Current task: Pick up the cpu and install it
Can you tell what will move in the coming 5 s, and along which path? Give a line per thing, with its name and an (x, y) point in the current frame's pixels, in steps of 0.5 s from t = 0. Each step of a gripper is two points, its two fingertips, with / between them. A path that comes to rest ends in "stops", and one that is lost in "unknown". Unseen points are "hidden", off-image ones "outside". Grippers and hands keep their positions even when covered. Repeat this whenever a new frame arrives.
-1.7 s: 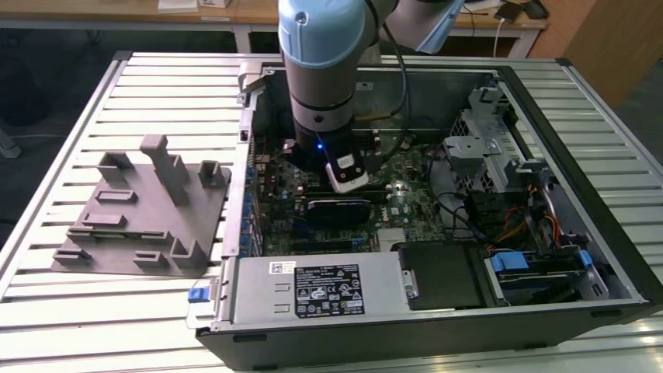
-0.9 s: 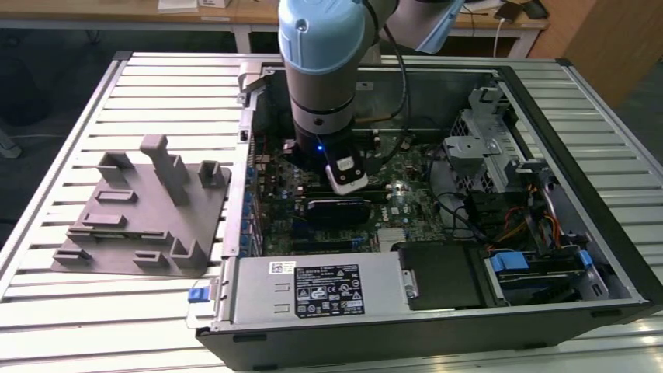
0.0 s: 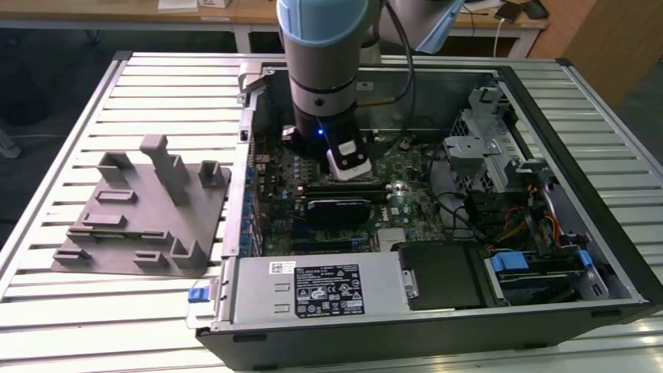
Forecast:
gripper: (326, 172)/(325, 172) (326, 165)/(326, 165) (327, 162)/(327, 162) (331, 163)/(331, 163) (337, 164)/(337, 164) (341, 166)/(341, 166) (341, 171)/(341, 171) (340, 174)/(340, 174) (338, 178)/(338, 178) (335, 180)/(334, 180) (332, 182)/(331, 182)

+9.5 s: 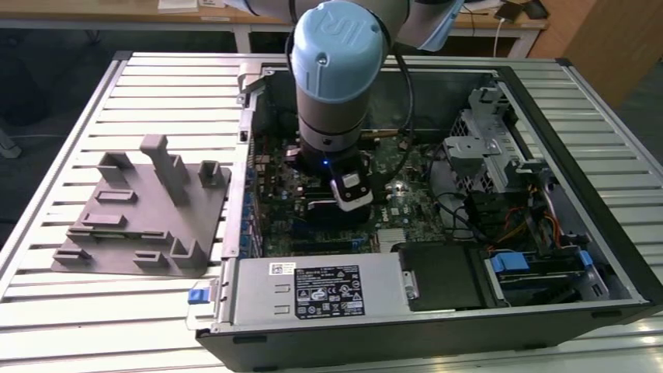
gripper: (325, 185)/(325, 185) (326, 183)/(325, 183) (326, 178)/(326, 178) (326, 171)/(326, 171) (327, 167)/(327, 167) (328, 171)/(328, 171) (333, 172)/(333, 172) (340, 170)/(340, 170) (344, 164)/(344, 164) (349, 163)/(348, 163) (353, 164)/(353, 164)

